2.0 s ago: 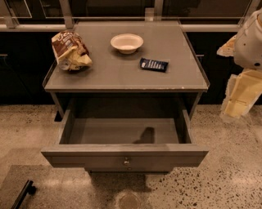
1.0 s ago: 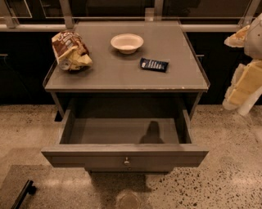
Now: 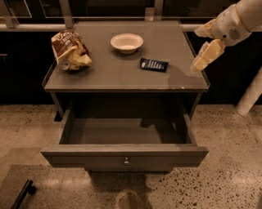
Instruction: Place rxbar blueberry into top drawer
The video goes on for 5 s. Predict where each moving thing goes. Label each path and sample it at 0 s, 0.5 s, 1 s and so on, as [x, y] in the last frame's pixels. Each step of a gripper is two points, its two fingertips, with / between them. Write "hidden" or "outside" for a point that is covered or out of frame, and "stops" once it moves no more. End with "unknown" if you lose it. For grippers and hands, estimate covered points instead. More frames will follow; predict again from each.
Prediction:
robot gripper: [194, 70]/[196, 32] [181, 66]/[186, 32] [181, 65]/[187, 31] [173, 66]/[181, 36] [167, 69]/[175, 42] [160, 73]/[168, 49] [156, 76]/[164, 51] [155, 75]/[164, 52] [155, 71]/[161, 54] [155, 67]/[159, 56] [157, 66]/[160, 56]

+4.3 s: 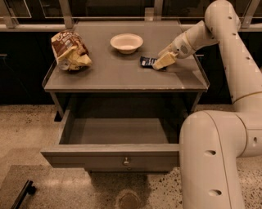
dark blue rxbar blueberry bar: [154, 64] [156, 62] [158, 61] [163, 57] [171, 48] [174, 47] [173, 52] [177, 69] [179, 86] [178, 90] [179, 102]
robot gripper: [155, 67]/[159, 56] [157, 66]/[160, 56] [159, 65]/[161, 56] [163, 62]/[166, 52] [172, 53]/[176, 43] [175, 53]/[180, 42] [174, 58]/[179, 47] [178, 74]/[183, 64] [179, 93]/[186, 83] [179, 97]/[186, 87] [179, 108]/[186, 99]

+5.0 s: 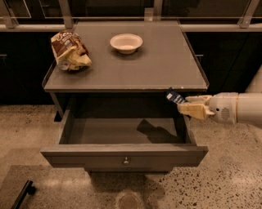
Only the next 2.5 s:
dark blue rxbar blueberry bar: [179, 102] [172, 108] [165, 115] [159, 122] [157, 128] [155, 134]
robot gripper: [179, 108]/[186, 99] [172, 114]/[178, 106] [165, 120]/[171, 113] [160, 124]/[166, 117] [158, 125]/[166, 118] [156, 126]/[165, 118]

